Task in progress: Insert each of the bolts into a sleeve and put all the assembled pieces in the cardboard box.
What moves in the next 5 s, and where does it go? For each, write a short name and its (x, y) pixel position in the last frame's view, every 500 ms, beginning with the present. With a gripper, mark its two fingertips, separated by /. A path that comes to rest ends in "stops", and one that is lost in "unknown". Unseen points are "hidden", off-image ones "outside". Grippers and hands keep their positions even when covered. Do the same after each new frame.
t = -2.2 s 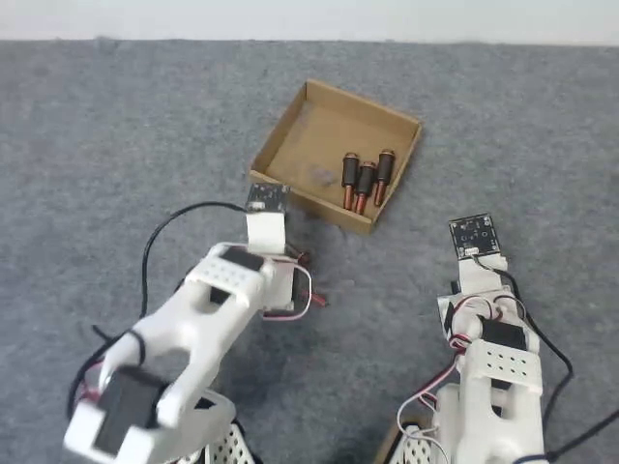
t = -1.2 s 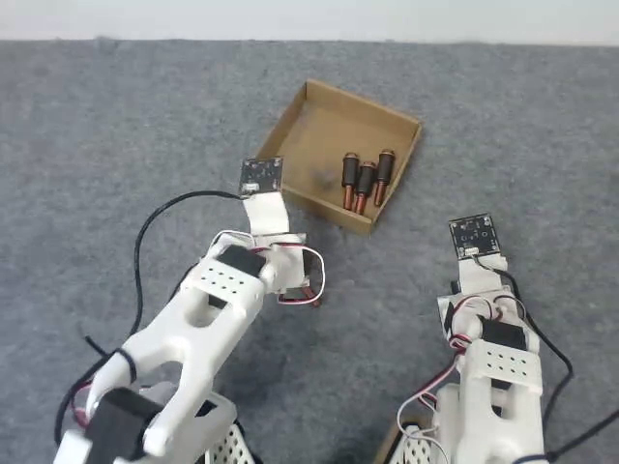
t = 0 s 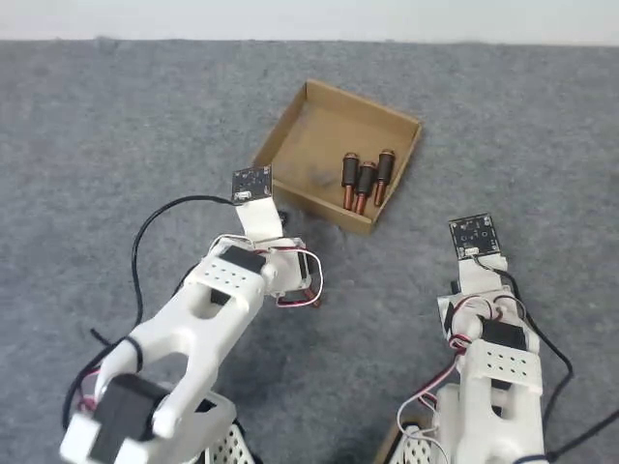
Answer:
copper bolt: (301, 278) (288, 284) (266, 284) (231, 276) (189, 281) (187, 284) stops
black sleeve: hidden hidden hidden hidden hidden (424, 198) (408, 195) (379, 180) (356, 179) (339, 191) (325, 226)
left gripper: (284, 271)/(304, 264) (277, 273)/(291, 269) (258, 272)/(269, 270) (222, 266)/(233, 262) (177, 273)/(187, 267) (176, 274)/(186, 270) stops
right gripper: (462, 302)/(478, 299) (462, 302)/(478, 299) (462, 302)/(478, 299) (462, 302)/(478, 299) (451, 281)/(466, 277) (426, 225)/(442, 221) (399, 199)/(416, 195) (369, 184)/(387, 181) (346, 182)/(365, 178) (329, 195)/(349, 189) (315, 229)/(336, 222)

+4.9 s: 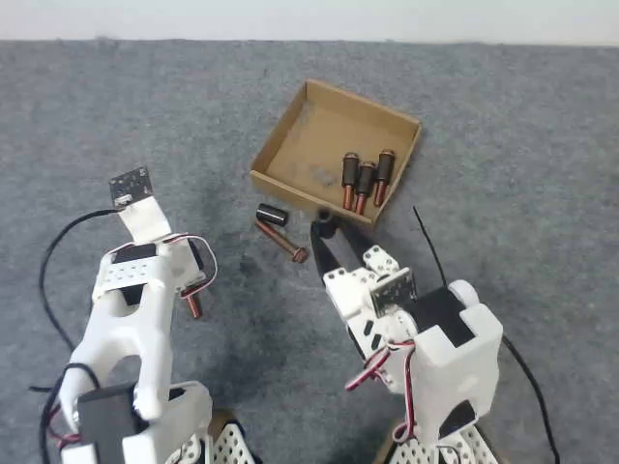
copper bolt: (186, 287) (194, 286) (188, 246) (234, 196) (275, 179) (301, 194) (306, 203) (307, 210) (308, 215) (308, 218) (315, 235)
black sleeve: (325, 222) (325, 242) (324, 243) (321, 245) stops
left gripper: (176, 276)/(186, 273) (185, 275)/(195, 271) (177, 232)/(188, 228) (224, 176)/(237, 174) (264, 160)/(278, 159) (287, 180)/(300, 178) (291, 189)/(305, 188) (292, 195)/(306, 194) (292, 201)/(307, 200) (292, 203)/(307, 202) (302, 219)/(316, 219)
right gripper: (315, 225)/(336, 218) (314, 245)/(336, 237) (313, 246)/(335, 238) (310, 248)/(331, 239) stops

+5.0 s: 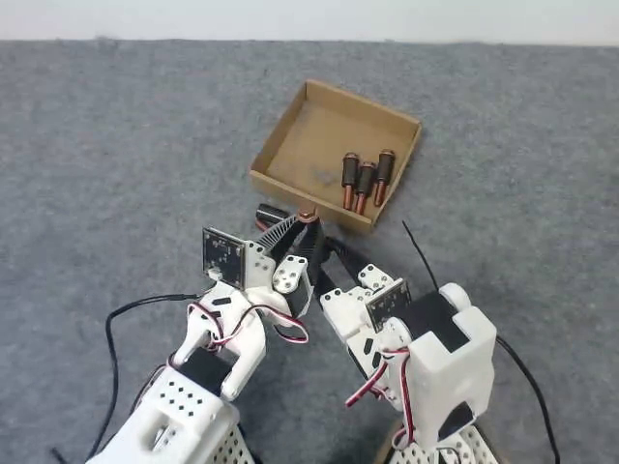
copper bolt: (315, 235) (315, 247) (321, 250) (325, 251) (325, 251) (332, 249) (355, 225) (359, 167) (353, 171) (347, 175) (340, 178)
black sleeve: (319, 246) (316, 248) (320, 246) (323, 245) (323, 245) (330, 242) (353, 217) (358, 157) hidden hidden hidden
left gripper: (302, 219)/(316, 219) (301, 234)/(317, 235) (303, 234)/(328, 240) (295, 229)/(325, 237) (272, 215)/(302, 219) (227, 217)/(238, 216) (200, 264)/(210, 261) stops
right gripper: (309, 248)/(330, 240) (306, 250)/(327, 242) (310, 248)/(332, 240) (313, 246)/(335, 239) (313, 246)/(335, 239) (319, 244)/(340, 236) (343, 217)/(365, 212) (346, 159)/(367, 155) (342, 163)/(361, 161) (337, 168)/(355, 168) (332, 172)/(350, 173)

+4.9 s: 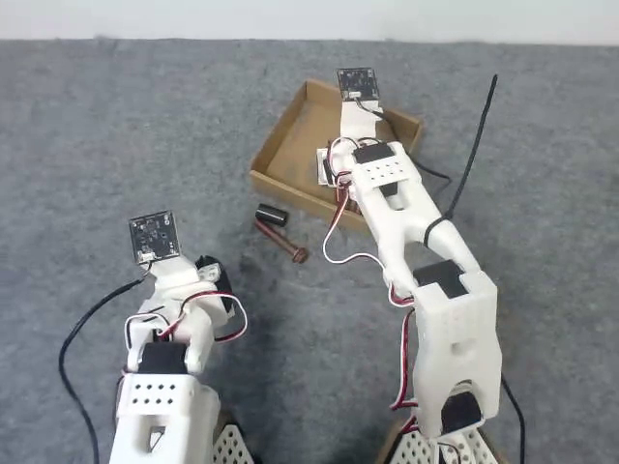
left gripper: (199, 260)/(209, 257) (199, 259)/(209, 256) (199, 259)/(209, 256) (194, 259)/(204, 256) (146, 277)/(155, 272) (135, 281)/(144, 276) stops
right gripper: (334, 172)/(350, 173) (327, 174)/(349, 173) (325, 186)/(347, 184) (304, 233)/(324, 223) (287, 237)/(305, 223) (270, 223)/(284, 206) (268, 224)/(281, 204) (267, 224)/(279, 203) (268, 224)/(278, 204) stops

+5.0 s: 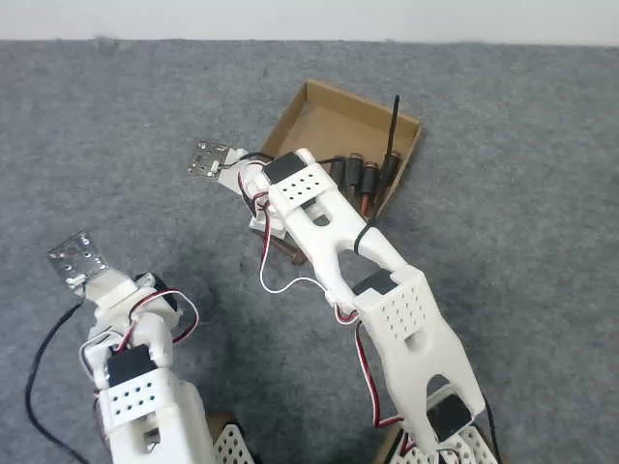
copper bolt: (280, 246) (279, 246) (279, 246) (279, 246) (279, 246) (279, 246) (279, 246) (275, 250) hidden hidden (311, 278)
left gripper: (139, 279)/(148, 274) (139, 279)/(148, 274) (144, 278)/(153, 273) (157, 260)/(167, 255) (186, 242)/(198, 236) (223, 231)/(235, 223) (250, 238)/(265, 227) (257, 242)/(270, 233) (268, 247)/(279, 245) (283, 256)/(293, 262) (290, 262)/(303, 271)
right gripper: (270, 223)/(277, 208) (293, 209)/(302, 195) (329, 233)/(341, 222) (374, 266)/(388, 259) (394, 282)/(409, 276) (394, 282)/(410, 276) (395, 281)/(410, 275) stops

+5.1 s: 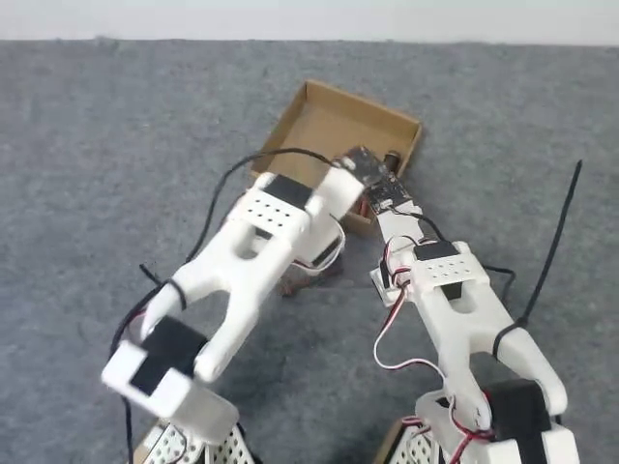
copper bolt: (311, 278) (311, 278) hidden (311, 275) (310, 265) (310, 252) (310, 252) (306, 254) (282, 265) (258, 275) (245, 277)
left gripper: (291, 263)/(305, 273) (283, 292)/(300, 301) (296, 311)/(316, 314) (278, 290)/(298, 289) (279, 275)/(294, 273) (276, 262)/(289, 256) (280, 253)/(293, 242) (288, 257)/(299, 247) (271, 259)/(282, 255) (254, 261)/(265, 262) (243, 263)/(253, 266)

